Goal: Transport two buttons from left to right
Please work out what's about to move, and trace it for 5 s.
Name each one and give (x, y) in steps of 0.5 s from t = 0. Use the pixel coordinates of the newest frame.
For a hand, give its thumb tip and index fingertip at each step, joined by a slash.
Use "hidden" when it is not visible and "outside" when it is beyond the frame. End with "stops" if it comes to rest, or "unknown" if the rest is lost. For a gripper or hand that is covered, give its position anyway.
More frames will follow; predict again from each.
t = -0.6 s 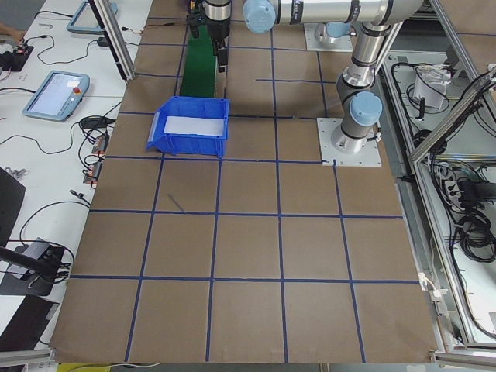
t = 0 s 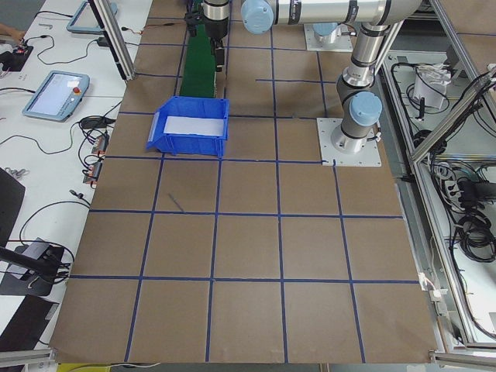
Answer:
human hand: (21, 40)/(25, 39) (21, 40)/(25, 39) (21, 40)/(25, 39) (21, 40)/(25, 39) (21, 40)/(25, 39) (21, 40)/(25, 39) (21, 40)/(25, 39) (21, 40)/(25, 39) (21, 40)/(25, 39) (19, 40)/(23, 38) (9, 39)/(12, 36)

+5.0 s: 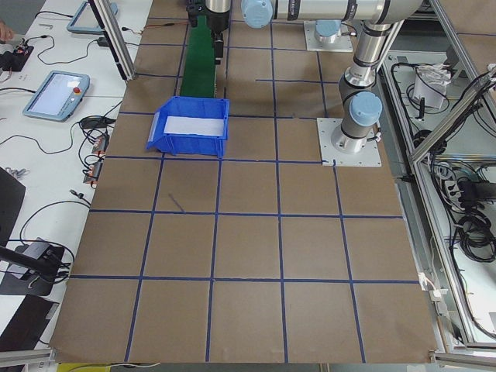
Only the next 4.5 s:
human hand: (9, 39)/(12, 36) (10, 45)/(13, 43) (11, 51)/(14, 50) (12, 53)/(14, 53) (12, 53)/(13, 55) (12, 53)/(12, 56) (12, 53)/(12, 56) (12, 53)/(12, 56) outside outside

